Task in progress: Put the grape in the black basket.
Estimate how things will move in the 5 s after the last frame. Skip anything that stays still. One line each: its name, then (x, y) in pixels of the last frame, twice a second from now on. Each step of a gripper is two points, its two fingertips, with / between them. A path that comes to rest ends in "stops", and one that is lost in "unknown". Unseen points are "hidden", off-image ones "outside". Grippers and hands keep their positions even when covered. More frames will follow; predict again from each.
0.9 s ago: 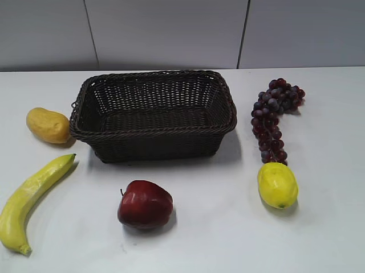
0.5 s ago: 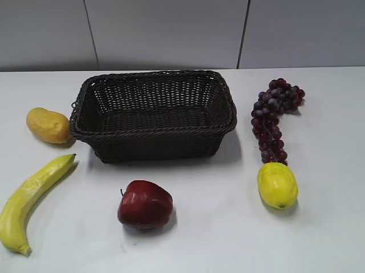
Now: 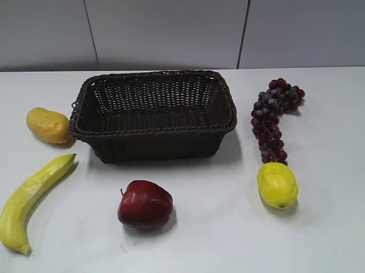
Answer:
bunch of purple grapes: (274, 115) (274, 115) (274, 115) (274, 115) (275, 122) (279, 119) (278, 91) (240, 62) (202, 33) (166, 83) (146, 109)
robot's right gripper: outside outside (343, 75)/outside (274, 81)/(305, 89) (256, 98)/(282, 106) (266, 106)/(273, 108) (292, 51)/(299, 52) outside outside (149, 73)/(155, 70) (140, 93)/(163, 82)

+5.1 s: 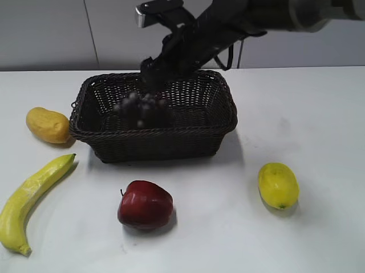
robot's right gripper: (141, 88)/(164, 76) (187, 42)/(216, 29) (282, 70)/(321, 53) outside outside outside outside outside stops

